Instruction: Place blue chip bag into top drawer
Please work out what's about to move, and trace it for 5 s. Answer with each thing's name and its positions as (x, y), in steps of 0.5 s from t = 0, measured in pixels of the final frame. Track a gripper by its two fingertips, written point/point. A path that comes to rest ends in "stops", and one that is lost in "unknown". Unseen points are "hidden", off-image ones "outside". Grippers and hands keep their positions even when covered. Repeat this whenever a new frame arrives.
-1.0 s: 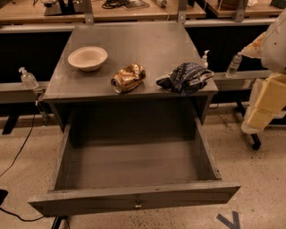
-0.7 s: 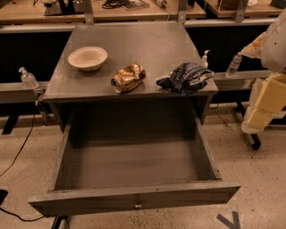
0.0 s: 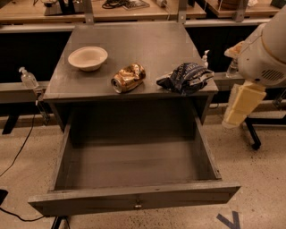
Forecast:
blue chip bag: (186, 79) (185, 78) (181, 74) (180, 69) (183, 68) (181, 72) (166, 79) (151, 87) (145, 104) (145, 110) (146, 116)
robot gripper: (225, 53)/(227, 125) (200, 45)/(200, 107) (181, 38)/(178, 84) (177, 57)/(176, 76) (180, 57)/(180, 65) (179, 51)/(180, 58) (165, 55)/(167, 62) (151, 59)/(154, 66) (143, 77)/(144, 83) (144, 85)/(145, 91) (145, 93)/(146, 99)

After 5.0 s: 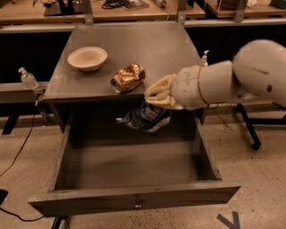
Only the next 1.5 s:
blue chip bag: (146, 116) (146, 133) (149, 144) (152, 152)
robot gripper: (145, 93)/(146, 99) (148, 113)/(150, 119) (148, 123)/(149, 130) (147, 128)/(147, 137)

